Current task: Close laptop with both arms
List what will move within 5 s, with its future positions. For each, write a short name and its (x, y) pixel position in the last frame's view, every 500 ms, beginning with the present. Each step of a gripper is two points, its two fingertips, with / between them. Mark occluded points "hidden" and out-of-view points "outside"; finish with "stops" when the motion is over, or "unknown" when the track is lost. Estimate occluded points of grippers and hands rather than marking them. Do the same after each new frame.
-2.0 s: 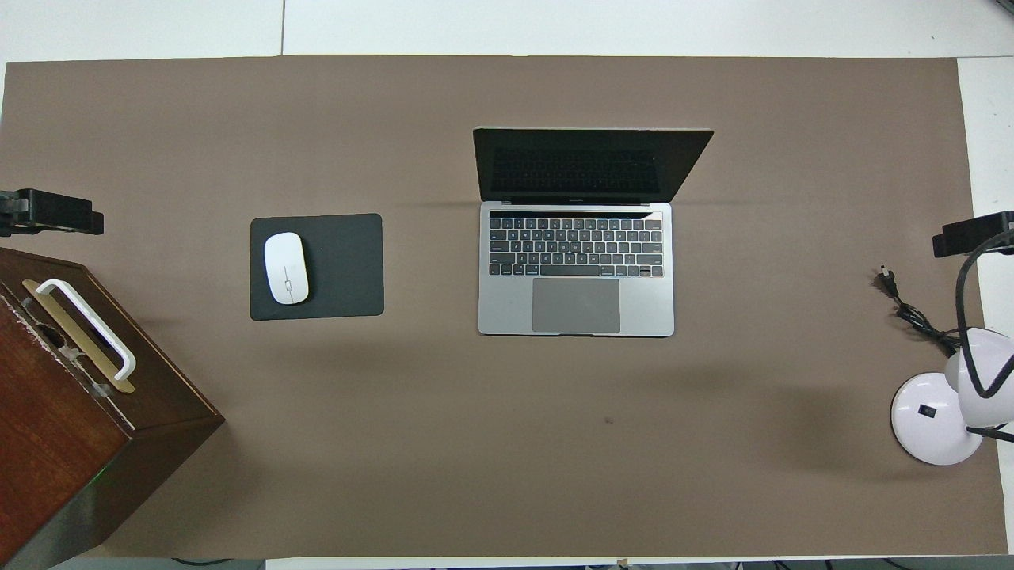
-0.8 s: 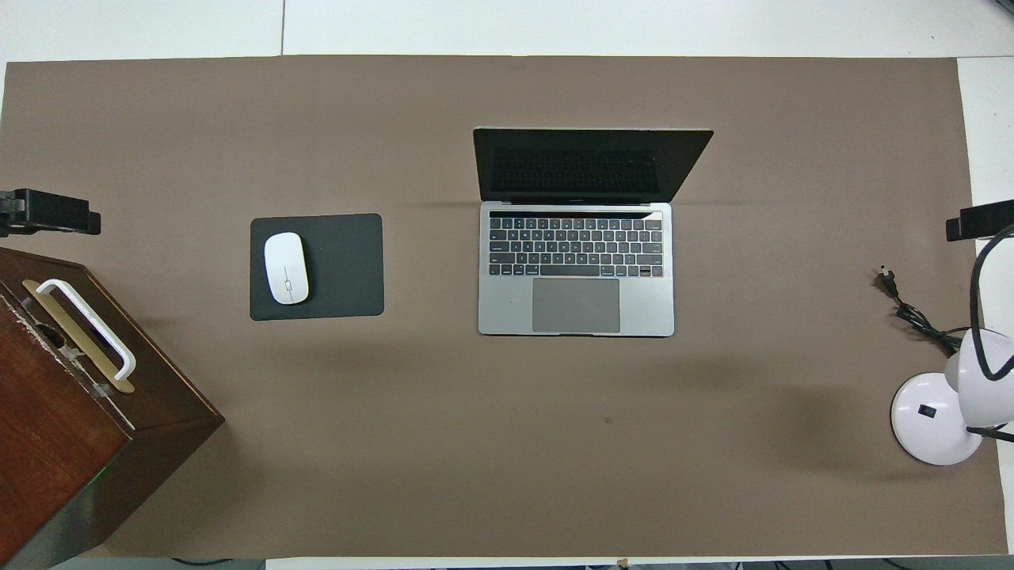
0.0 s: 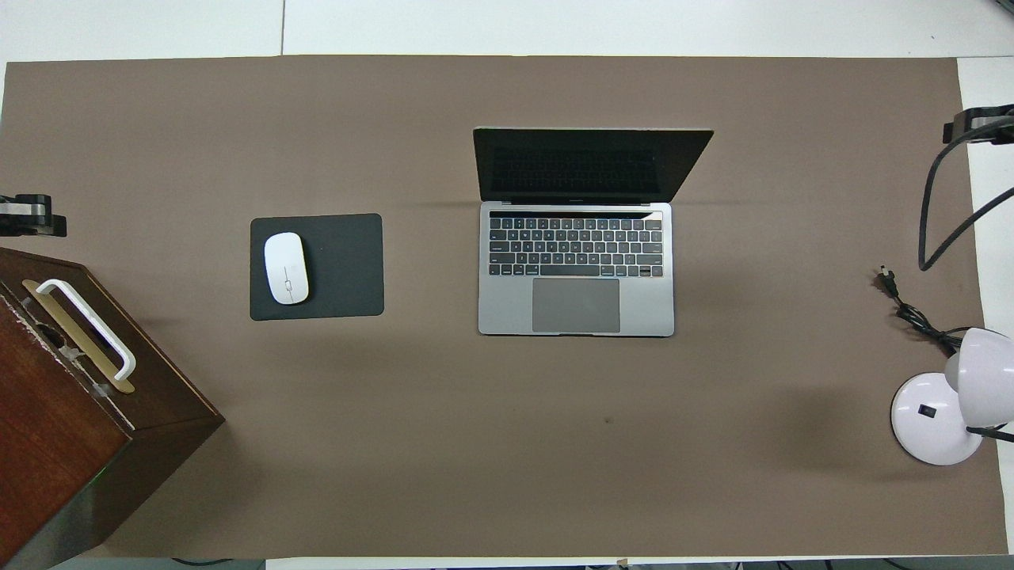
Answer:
robot's left gripper: (54, 225)/(53, 225) (50, 211)/(50, 211) (91, 194)/(91, 194) (216, 213)/(216, 213) (323, 246)/(322, 246) (401, 266)/(401, 265) (456, 273)/(455, 273) (477, 284)/(477, 284) (487, 292)/(487, 291) (495, 304)/(495, 304) (495, 306)/(494, 306)
robot's right gripper: (976, 129)/(950, 130) (896, 91)/(895, 91) (801, 61)/(800, 61) (701, 51)/(700, 50) (616, 55)/(615, 55) (615, 54)/(614, 54) (622, 49)/(621, 49) (624, 42)/(623, 42) (625, 40)/(625, 40) (617, 49)/(616, 49) (605, 61)/(605, 61)

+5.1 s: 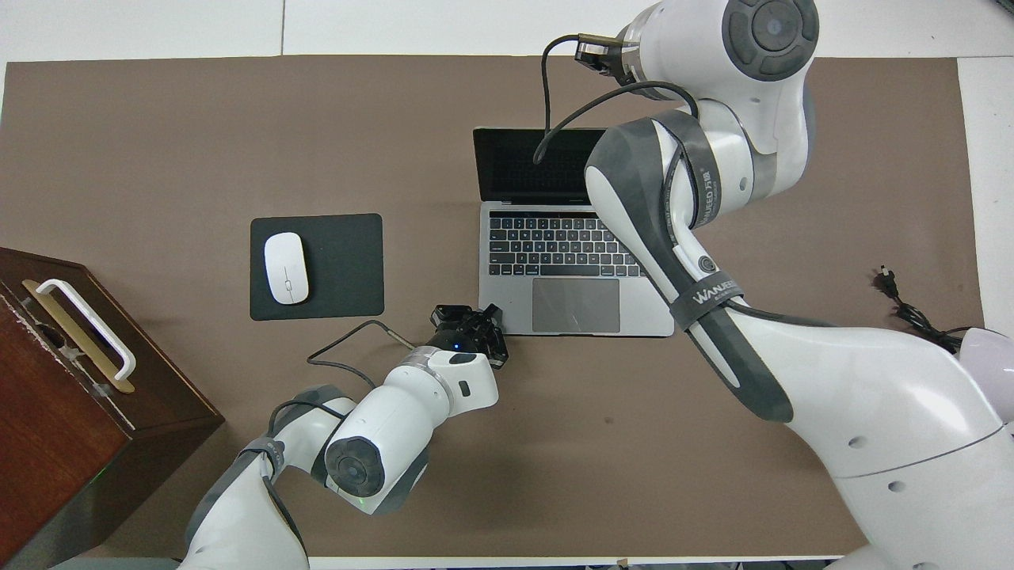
silver laptop: (581, 230) (581, 230) (581, 234) (581, 240) (580, 251) (577, 265) stops
robot's right gripper: (606, 65)/(605, 64) (596, 101)/(596, 101) (590, 125)/(589, 125) (588, 142)/(587, 142) (589, 178)/(588, 178) (613, 190)/(612, 190) (614, 208)/(614, 208) (628, 230)/(628, 230) (620, 260)/(619, 260) (620, 286)/(620, 286) (630, 307)/(630, 307)

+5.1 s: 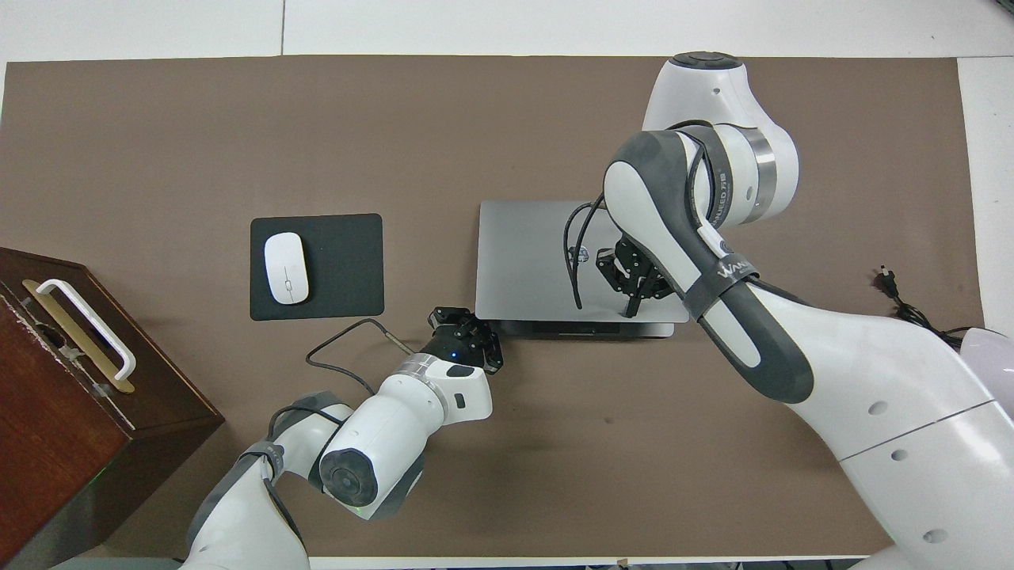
robot's left gripper: (491, 309)/(491, 308) (491, 309)/(491, 308) (491, 309)/(491, 308) (491, 309)/(490, 308) (491, 308)/(490, 308) (479, 309)/(479, 308) (429, 321)/(429, 321) (356, 328)/(356, 328) (280, 310)/(241, 299) (142, 273)/(61, 271) (69, 224)/outside
robot's right gripper: (631, 309)/(630, 308) (629, 317)/(629, 317) (627, 324)/(626, 324) (637, 295)/(637, 295) (702, 206)/(694, 202) (786, 157)/(731, 140) (798, 130)/(733, 116) (813, 117)/(744, 111) (936, 111)/(843, 106) (922, 175)/(837, 170) (954, 180)/(863, 176)

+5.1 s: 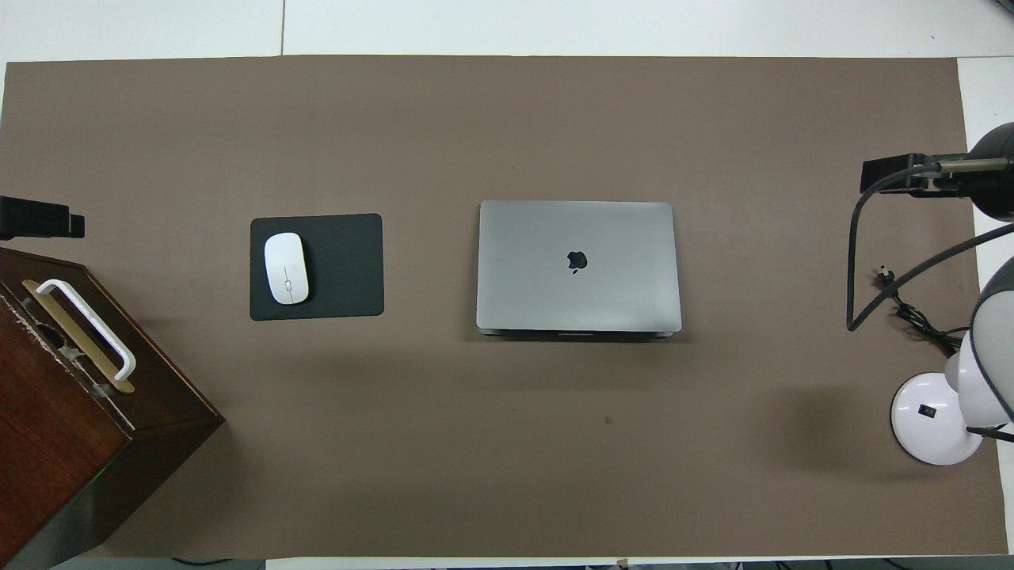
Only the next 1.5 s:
robot's right gripper: (962, 185)/(869, 181) (974, 198)/(878, 194) (970, 218)/(872, 216) (959, 222)/(866, 217)

